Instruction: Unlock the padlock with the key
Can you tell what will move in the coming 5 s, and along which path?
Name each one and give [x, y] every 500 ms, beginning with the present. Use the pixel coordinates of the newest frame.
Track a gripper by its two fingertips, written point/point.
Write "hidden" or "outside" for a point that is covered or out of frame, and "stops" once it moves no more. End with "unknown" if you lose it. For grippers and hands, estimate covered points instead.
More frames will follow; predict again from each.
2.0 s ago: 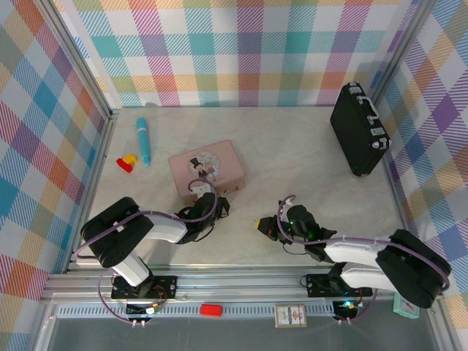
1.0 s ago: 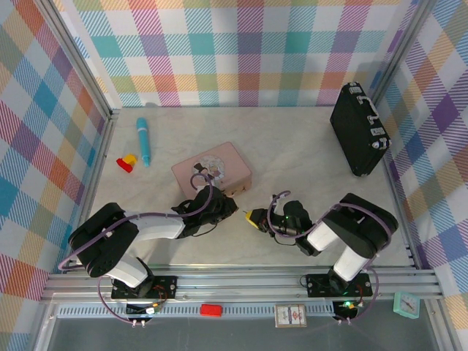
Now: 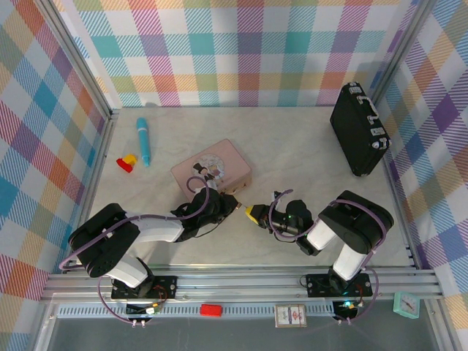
robot's right gripper: [247, 210]/[247, 210] [246, 208]/[246, 208] [246, 207]/[246, 207] [246, 206]/[246, 206] [246, 206]/[246, 206] [244, 202]/[244, 203] [243, 201]/[245, 206] [247, 207]/[250, 211] [247, 205]/[247, 207] [246, 206]/[248, 208] [249, 209]/[255, 207]

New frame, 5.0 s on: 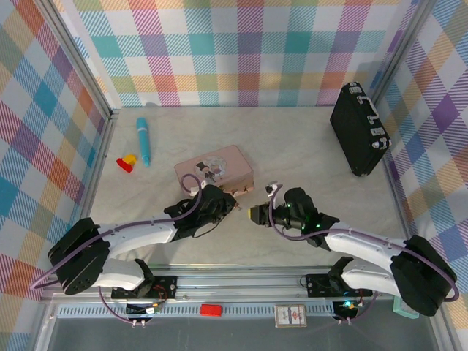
robot's left gripper: [232, 201]/[233, 200] [229, 203]/[230, 202] [229, 203]/[230, 202] [229, 203]/[230, 202] [229, 203]/[230, 202] [229, 203]/[230, 201] [229, 202]/[230, 201] [229, 204]/[230, 203] [224, 206]/[225, 206] [218, 211]/[219, 211] [214, 215]/[216, 215]
robot's right gripper: [249, 210]/[255, 207] [241, 225]/[244, 218] [236, 215]/[238, 210] [235, 212]/[237, 209] [235, 212]/[237, 209] [234, 213]/[235, 212] [234, 214]/[234, 214] [233, 218]/[237, 216] [240, 215]/[250, 210] [243, 216]/[254, 211] [243, 215]/[254, 210]

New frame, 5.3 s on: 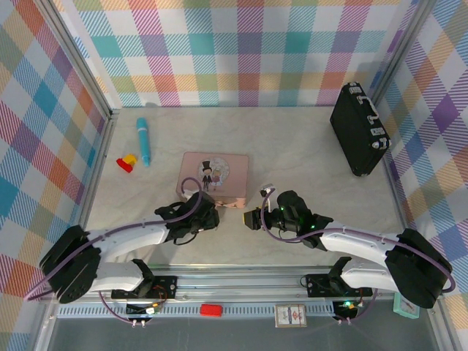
pink tin case: [213, 180] [214, 178] [214, 177] [223, 172] stops
brass padlock: hidden hidden [214, 212] [222, 204] [224, 202] [224, 202] [224, 202] [224, 202] [224, 199] stops
small silver key: [216, 227] [215, 226] [214, 224] [218, 213] [219, 211] [219, 211] [219, 211] [219, 211] [219, 208] stops
robot's left gripper: [202, 219]/[214, 217] [179, 190]/[196, 186] [179, 184]/[194, 178] [194, 186]/[209, 180] [194, 186]/[208, 180] [194, 188]/[207, 180] [194, 189]/[207, 181] [195, 190]/[207, 182] [197, 191]/[208, 183] [197, 193]/[208, 185] [194, 196]/[205, 187]
robot's right gripper: [243, 215]/[254, 210] [235, 218]/[245, 216] [224, 202]/[236, 201] [232, 192]/[242, 192] [229, 198]/[236, 199] [229, 197]/[234, 198] [233, 201]/[237, 203] [228, 199]/[233, 201] [226, 198]/[229, 199] [227, 198]/[228, 198] [230, 197]/[230, 197]

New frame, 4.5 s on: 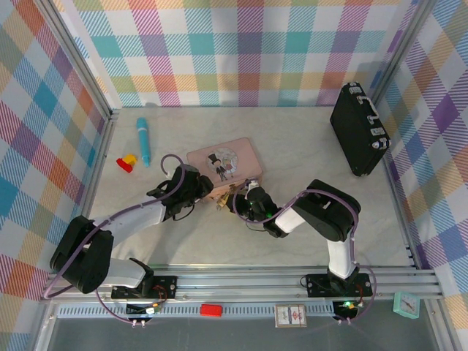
pink tin case: [224, 169] [224, 169] [226, 168] [226, 167] [226, 166] [228, 163] [235, 146] [238, 141] stops
brass padlock: [224, 199] [227, 197] [229, 194] [233, 189] [238, 187] [244, 182] [252, 182] [256, 187] [258, 198] [259, 208] [257, 207]
small silver key: [219, 208] [220, 205] [222, 203] [225, 197] [230, 194] [236, 189] [243, 190] [248, 195] [253, 208] [257, 219] [257, 219]
robot's left gripper: [197, 193]/[208, 185] [194, 196]/[205, 187] [198, 195]/[209, 187] [198, 195]/[209, 186] [197, 195]/[208, 186] [200, 190]/[212, 181] [207, 168]/[219, 160] [199, 173]/[212, 166] [168, 194]/[184, 187] [160, 201]/[178, 195] [144, 183]/[172, 176]
robot's right gripper: [227, 198]/[228, 198] [230, 197]/[230, 197] [232, 195]/[232, 195] [236, 189]/[236, 189] [241, 185]/[241, 185] [249, 180]/[249, 180] [253, 180]/[253, 181] [257, 184]/[257, 184] [262, 200]/[262, 200] [257, 206]/[259, 207] [267, 190]/[283, 189]

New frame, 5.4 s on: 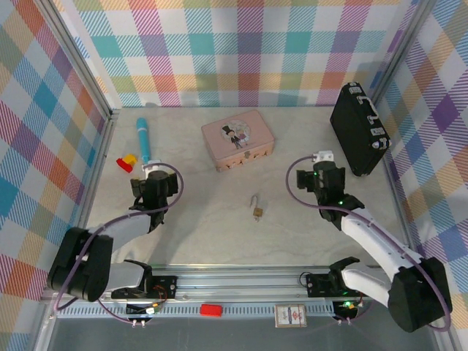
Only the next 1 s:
robot's left gripper: [140, 178]/[166, 175] [150, 178]/[175, 177] [147, 172]/[172, 170]
robot's right gripper: [304, 171]/[331, 169] [313, 177]/[338, 177] [308, 168]/[332, 167]

